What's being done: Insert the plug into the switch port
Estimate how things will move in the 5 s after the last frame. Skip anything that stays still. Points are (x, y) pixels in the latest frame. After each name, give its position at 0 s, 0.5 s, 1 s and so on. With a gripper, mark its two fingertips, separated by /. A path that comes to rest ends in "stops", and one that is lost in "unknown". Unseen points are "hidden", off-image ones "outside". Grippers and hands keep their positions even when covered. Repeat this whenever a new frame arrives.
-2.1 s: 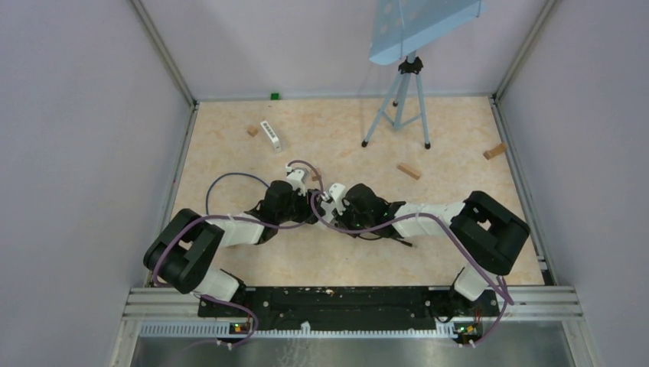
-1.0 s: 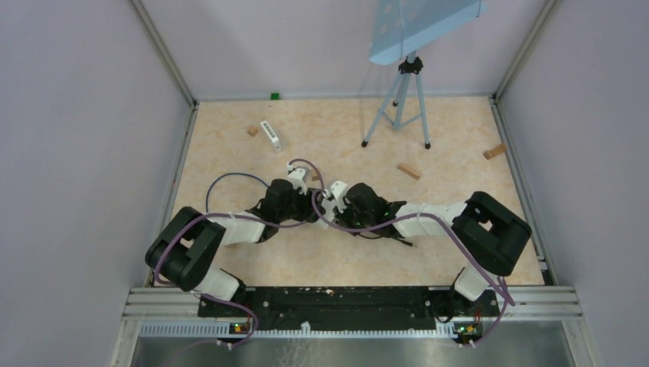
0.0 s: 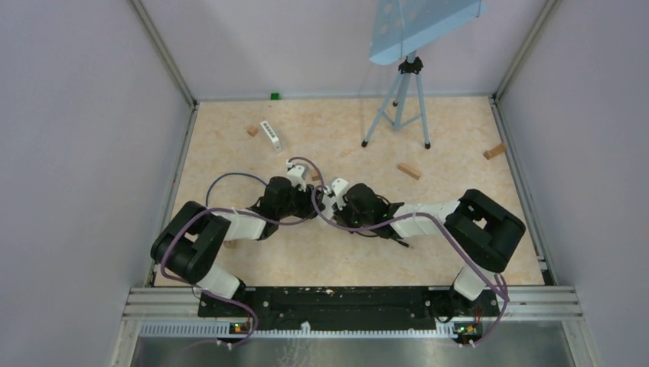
blue ethernet cable: (234, 190) (234, 190) (234, 190) (234, 190) (234, 190) (234, 190) (234, 190) (234, 190) (234, 190) (234, 190) (246, 183)
robot's left gripper: (317, 205)/(325, 207) (317, 202)/(326, 204) (309, 215)/(326, 218) (280, 202)/(306, 199) (270, 197)/(297, 191) (253, 149)/(282, 139) (253, 161)/(281, 152) (279, 182)/(305, 182) (272, 182)/(299, 181) (268, 197)/(291, 192) (266, 193)/(278, 189)
robot's right gripper: (338, 221)/(339, 220) (337, 217)/(338, 216) (336, 236)/(337, 235) (336, 243)/(350, 227) (351, 216)/(373, 209) (373, 212)/(398, 208) (379, 220)/(403, 217) (388, 226)/(409, 239) (389, 235)/(406, 251) (386, 229)/(404, 244) (390, 231)/(408, 244)

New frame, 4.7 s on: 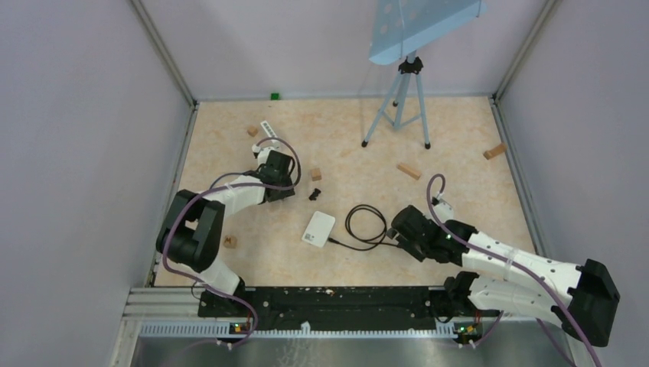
blue ethernet cable: (234, 190) (257, 177) (280, 165) (308, 161) (347, 188) (344, 195) (341, 206) (344, 202) (390, 256) stops
robot's left gripper: (265, 197)/(285, 191) (272, 191)/(272, 191) (253, 178)/(253, 178) (296, 182)/(296, 182) (310, 203)/(310, 203) (318, 207)/(318, 207) (321, 214)/(321, 214) (321, 209)/(321, 211) (308, 183)/(315, 207) (300, 193)/(314, 205) (297, 198)/(311, 210)
robot's right gripper: (389, 232)/(407, 246) (392, 231)/(409, 244) (398, 225)/(415, 238) (401, 206)/(417, 207) (382, 217)/(395, 191) (345, 213)/(348, 180) (340, 217)/(337, 201) (345, 196)/(345, 195) (369, 173)/(377, 161) (363, 234)/(370, 219) (347, 241)/(348, 224)

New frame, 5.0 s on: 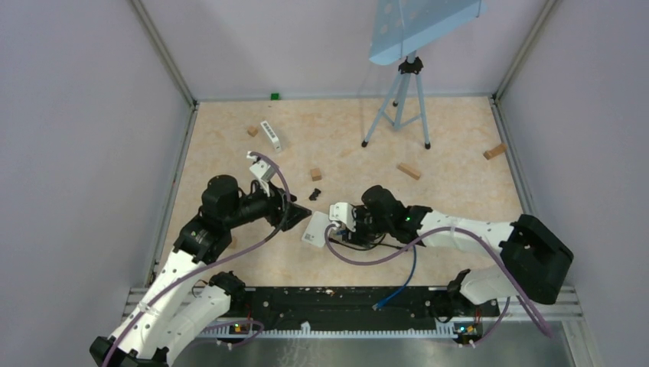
blue ethernet cable: (393, 260) (393, 260) (393, 259) (393, 258) (393, 257) (393, 256) (393, 237) (391, 181) (389, 187) (378, 204) (372, 210)
robot's left gripper: (297, 198)/(310, 211) (296, 202)/(310, 214) (295, 202)/(309, 214) (296, 194)/(310, 208) (294, 197)/(308, 211) (292, 199)/(307, 213) (292, 199)/(306, 213) (281, 179)/(298, 195) (281, 182)/(298, 196) (295, 197)/(309, 210) (311, 208)/(320, 218)
robot's right gripper: (347, 241)/(347, 224) (340, 234)/(340, 220) (337, 220)/(337, 219) (342, 218)/(343, 203) (356, 220)/(357, 208) (356, 229)/(355, 218) (356, 222)/(356, 221) (380, 133)/(381, 132) (375, 180)/(376, 180) (355, 215)/(355, 214) (356, 226)/(357, 225)

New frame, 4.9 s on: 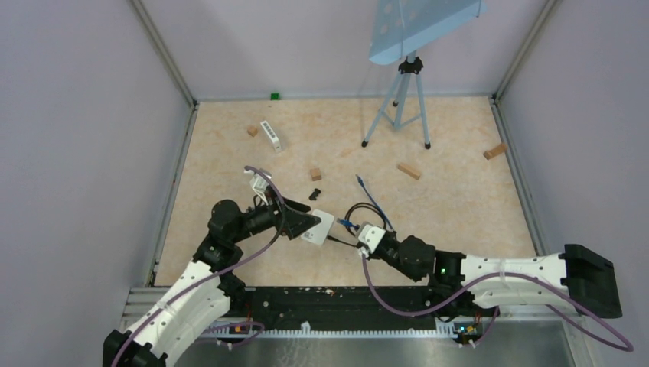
blue ethernet cable: (372, 210) (371, 210) (371, 211) (371, 212) (371, 214) (368, 223) (366, 232) (366, 232) (367, 228) (369, 219) (371, 209)
robot's left gripper: (311, 208)/(320, 217) (333, 221)/(342, 229) (342, 217)/(350, 220) (350, 222)/(350, 222) (351, 226)/(351, 226) (349, 230)/(351, 234) (346, 229)/(350, 236) (302, 215)/(320, 217) (277, 223)/(296, 219) (271, 220)/(290, 216) (290, 204)/(307, 216)
robot's right gripper: (356, 226)/(357, 225) (355, 227)/(356, 225) (353, 227)/(354, 226) (353, 227)/(354, 226) (353, 230)/(359, 219) (349, 242)/(352, 232) (348, 237)/(348, 236) (342, 264)/(340, 250) (340, 268)/(337, 257) (340, 256)/(339, 255) (347, 218)/(347, 217)

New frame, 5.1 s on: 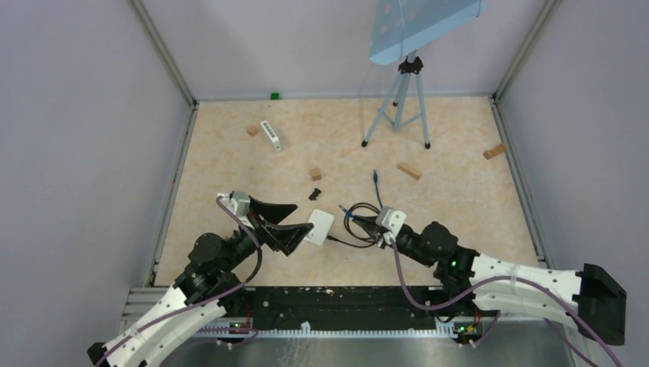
robot's left gripper: (297, 206)/(312, 222) (318, 213)/(328, 240) (331, 215)/(337, 245) (338, 213)/(342, 239) (340, 217)/(343, 234) (341, 215)/(344, 235) (343, 222)/(343, 222) (342, 211)/(345, 237) (325, 202)/(334, 228) (314, 205)/(325, 228) (307, 205)/(318, 227)
robot's right gripper: (353, 217)/(353, 216) (357, 217)/(358, 216) (359, 214)/(359, 213) (353, 220)/(353, 219) (354, 216)/(354, 215) (353, 217)/(353, 217) (353, 218)/(353, 217) (354, 218)/(354, 217) (364, 206)/(365, 205) (363, 215)/(363, 214) (367, 204)/(367, 202)

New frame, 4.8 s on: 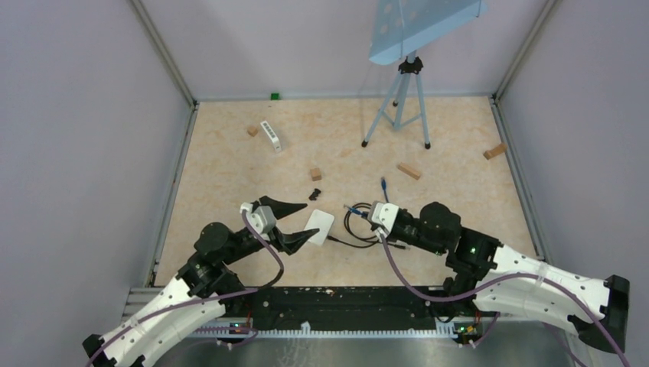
blue ethernet cable: (377, 205) (390, 195) (412, 202) (406, 206) (398, 207) (386, 216) (368, 219) (365, 222) (367, 224) (351, 217) (346, 210)
robot's left gripper: (308, 206)/(319, 228) (307, 202)/(318, 224) (306, 203)/(317, 224) (306, 208)/(315, 231) (309, 212)/(316, 237) (316, 223)/(324, 243) (320, 214)/(323, 225) (330, 203)/(329, 209) (334, 198)/(333, 203) (337, 199)/(335, 201) (329, 200)/(329, 200)
robot's right gripper: (362, 214)/(363, 212) (386, 190)/(386, 189) (407, 179)/(408, 178) (398, 187)/(399, 185) (404, 187)/(405, 185) (401, 201)/(402, 199) (399, 207)/(400, 205) (393, 210)/(393, 208) (403, 224)/(403, 221) (376, 221)/(376, 219) (383, 202)/(383, 200)

